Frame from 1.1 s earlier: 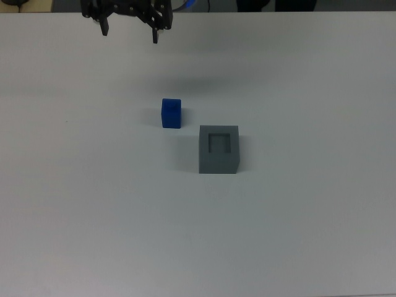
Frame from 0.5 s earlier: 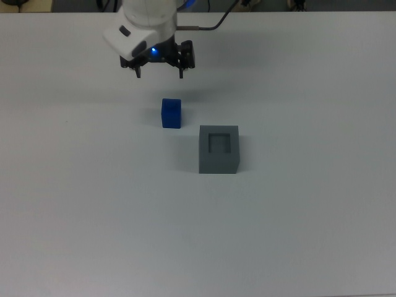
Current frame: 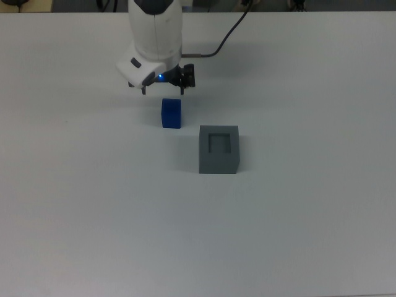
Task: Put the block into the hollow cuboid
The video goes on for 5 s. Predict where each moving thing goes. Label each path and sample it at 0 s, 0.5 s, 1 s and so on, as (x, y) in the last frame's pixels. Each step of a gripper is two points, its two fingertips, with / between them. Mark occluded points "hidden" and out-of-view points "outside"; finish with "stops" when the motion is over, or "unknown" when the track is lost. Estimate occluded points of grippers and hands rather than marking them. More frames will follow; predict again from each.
blue block: (171, 113) (171, 113) (173, 116) (171, 108) (202, 129) (214, 137) (220, 136) stops
gripper: (147, 91)/(182, 91) (162, 104)/(195, 106) (166, 112)/(184, 113) (162, 103)/(182, 104) (190, 122)/(212, 123) (204, 128)/(225, 130) (210, 127)/(231, 130) (210, 128)/(231, 130) (211, 128)/(231, 129) (212, 128)/(233, 131) (209, 128)/(236, 132)

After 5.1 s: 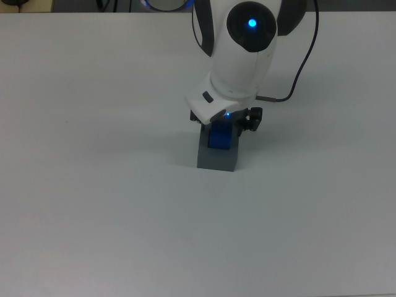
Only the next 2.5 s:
gripper: (207, 127)/(238, 132) (168, 70)/(212, 78) (113, 2)/(160, 9) (114, 9)/(160, 16) (115, 13)/(161, 20) (115, 13)/(161, 20)

